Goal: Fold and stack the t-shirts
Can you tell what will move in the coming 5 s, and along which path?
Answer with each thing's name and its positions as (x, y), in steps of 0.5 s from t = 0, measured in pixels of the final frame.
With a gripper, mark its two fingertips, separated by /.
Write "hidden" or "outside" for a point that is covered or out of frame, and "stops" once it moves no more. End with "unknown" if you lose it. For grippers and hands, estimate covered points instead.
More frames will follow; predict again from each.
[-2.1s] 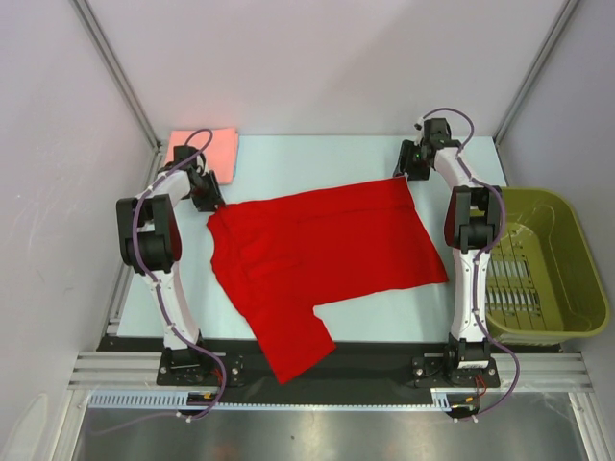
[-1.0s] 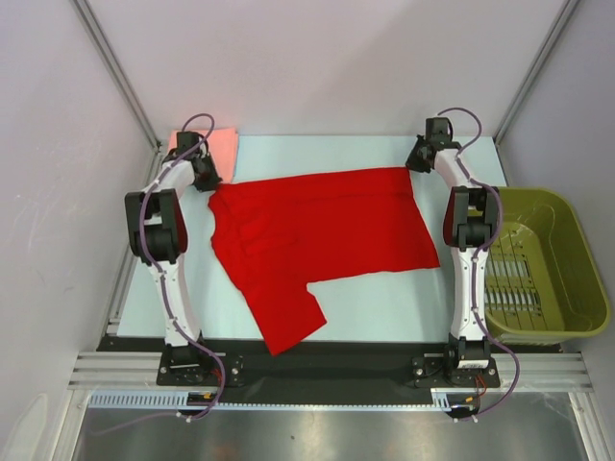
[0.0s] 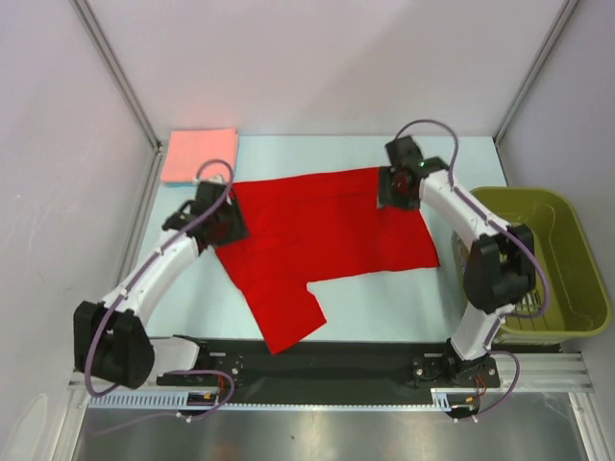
red t-shirt: (313, 241) (313, 241) (313, 241) (312, 241) (310, 241) (309, 241) (309, 240) (315, 222) (312, 212) stops
robot's left gripper: (232, 238)/(247, 232) (247, 317)/(262, 311) (263, 311)/(263, 311) (238, 303)/(238, 303) (236, 301)/(236, 301) (237, 298)/(237, 298) (238, 294)/(238, 294) (239, 236)/(239, 236) (231, 208)/(231, 208) (239, 194)/(239, 194) (236, 199)/(236, 199)
robot's right gripper: (384, 207)/(403, 208) (390, 255)/(406, 256) (409, 249)/(425, 253) (418, 261)/(429, 264) (422, 269)/(433, 273) (426, 269)/(426, 269) (429, 269)/(429, 269) (421, 234)/(421, 234) (414, 211)/(414, 211) (412, 204)/(412, 204) (411, 201)/(411, 201)

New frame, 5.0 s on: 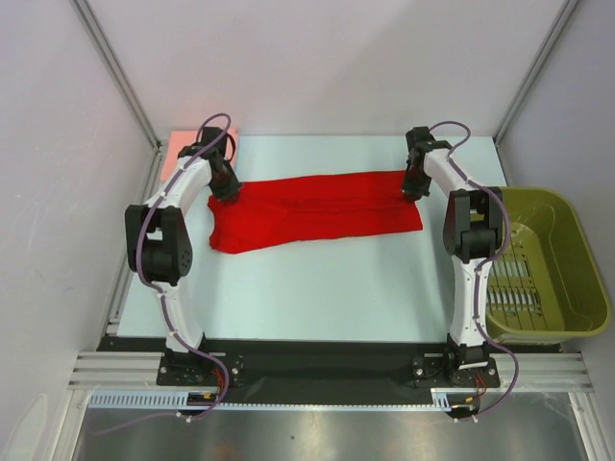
red t-shirt: (311, 209) (312, 208) (312, 207) (312, 207) (312, 208) (312, 208) (313, 216) (315, 222) (316, 229) stops
robot's left gripper: (236, 200)/(236, 200) (222, 192)/(239, 185) (212, 251)/(234, 240) (217, 254)/(236, 241) (216, 258)/(231, 248) (222, 253)/(222, 253) (205, 277)/(217, 266) (216, 249)/(222, 245) (231, 247)/(232, 247) (232, 242)/(232, 242) (231, 242)/(231, 242)
robot's right gripper: (411, 201)/(411, 201) (408, 186)/(419, 189) (411, 215)/(434, 221) (413, 217)/(434, 227) (412, 218)/(431, 227) (422, 225)/(422, 225) (421, 258)/(434, 263) (352, 217)/(353, 217) (295, 242)/(295, 242) (290, 238)/(290, 238) (288, 228)/(288, 228)

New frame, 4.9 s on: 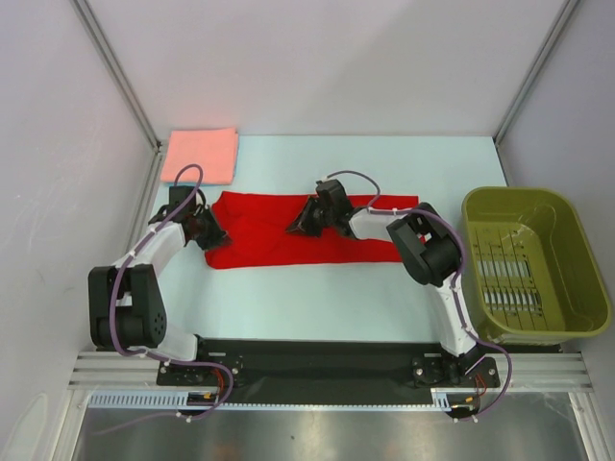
robot's left gripper: (231, 241)/(231, 241) (236, 241)/(239, 239) (266, 243)/(269, 241) (267, 243)/(269, 241) (264, 239)/(266, 238) (218, 247)/(227, 240) (211, 271)/(218, 263) (216, 276)/(224, 265) (215, 272)/(223, 262) (214, 268)/(221, 259) (216, 257)/(216, 257)
robot's right gripper: (288, 230)/(288, 230) (293, 218)/(294, 219) (283, 221)/(293, 229) (278, 226)/(288, 234) (277, 225)/(286, 232) (292, 218)/(303, 224) (355, 228)/(374, 229) (387, 255)/(411, 256) (398, 252)/(418, 259) (395, 254)/(413, 263) (407, 260)/(407, 260)

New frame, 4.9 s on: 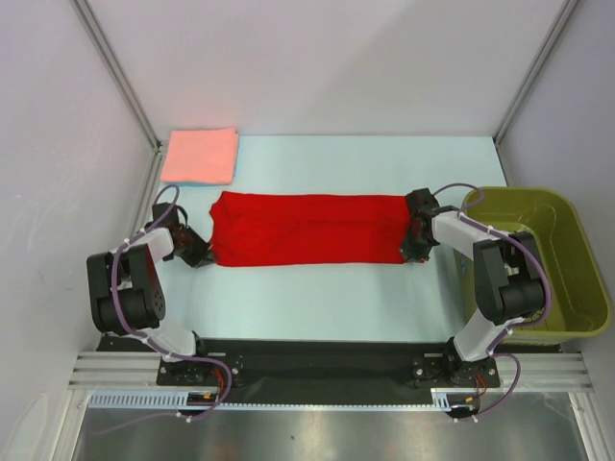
red t-shirt: (316, 230) (322, 234) (338, 238) (346, 243) (332, 242) stops
robot's left gripper: (217, 259)/(217, 259) (231, 235)/(231, 235) (271, 196)/(271, 196) (300, 168)/(300, 168) (266, 169)/(274, 164) (243, 164)/(263, 158) (275, 270)/(296, 269) (269, 210)/(289, 204) (267, 207)/(282, 199) (263, 193)/(276, 183) (265, 201)/(277, 190)
robot's right gripper: (407, 260)/(407, 260) (400, 282)/(400, 282) (373, 311)/(373, 311) (337, 317)/(337, 317) (317, 320)/(319, 320) (328, 301)/(351, 302) (373, 270)/(392, 277) (357, 200)/(378, 208) (349, 164)/(362, 170) (339, 154)/(347, 158) (343, 157)/(343, 157)

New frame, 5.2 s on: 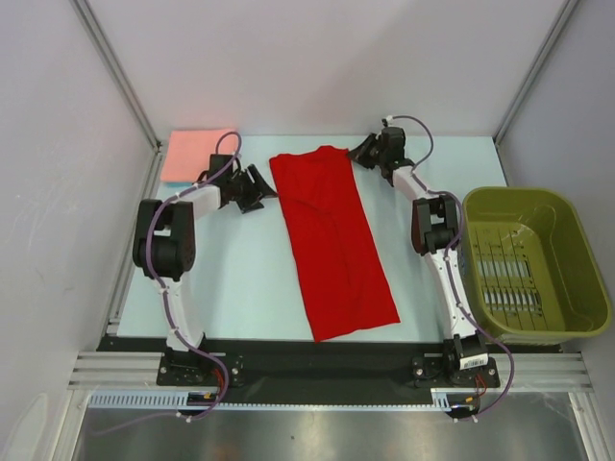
red t-shirt: (333, 244) (339, 237) (339, 237) (339, 237) (339, 237) (339, 237) (339, 237) (338, 237) (336, 222) (335, 208) (333, 202)
robot's left gripper: (264, 205)/(277, 195) (295, 240)/(312, 234) (296, 291)/(313, 287) (300, 316)/(315, 310) (307, 327)/(318, 319) (308, 329)/(318, 322) (309, 328)/(309, 328) (304, 328)/(304, 328) (302, 308)/(302, 308) (303, 227)/(303, 227) (300, 215)/(300, 215)
robot's right gripper: (349, 155)/(349, 155) (376, 149)/(387, 158) (375, 206)/(391, 212) (386, 280)/(395, 283) (386, 298)/(393, 301) (389, 312)/(399, 316) (389, 318)/(391, 318) (391, 319)/(391, 319) (386, 295)/(386, 295) (372, 220)/(372, 220) (366, 205)/(366, 205)

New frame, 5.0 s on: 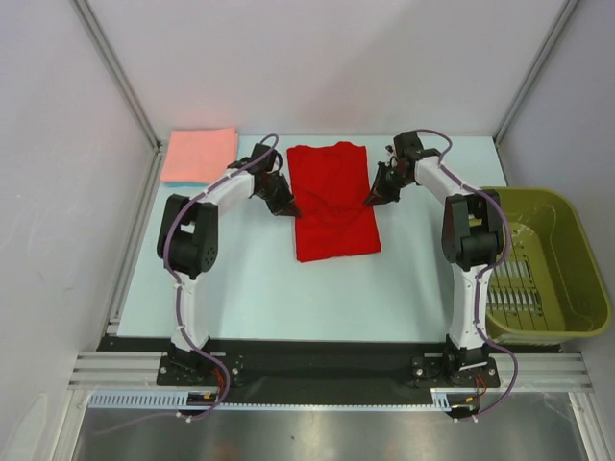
robot's left gripper: (300, 215)/(300, 215) (299, 216)/(299, 216) (295, 209)/(301, 205) (311, 220)/(313, 220) (320, 250)/(320, 250) (314, 251)/(314, 251) (309, 252)/(309, 252) (308, 231)/(309, 230) (322, 216)/(322, 215) (308, 207)/(308, 206) (288, 199)/(300, 191)
robot's right gripper: (366, 205)/(366, 205) (368, 203)/(368, 203) (368, 197)/(371, 199) (363, 215)/(374, 218) (332, 250)/(332, 250) (338, 247)/(338, 247) (375, 248)/(375, 248) (369, 222)/(370, 223) (321, 202)/(321, 203) (356, 196)/(356, 197) (376, 193)/(384, 201)

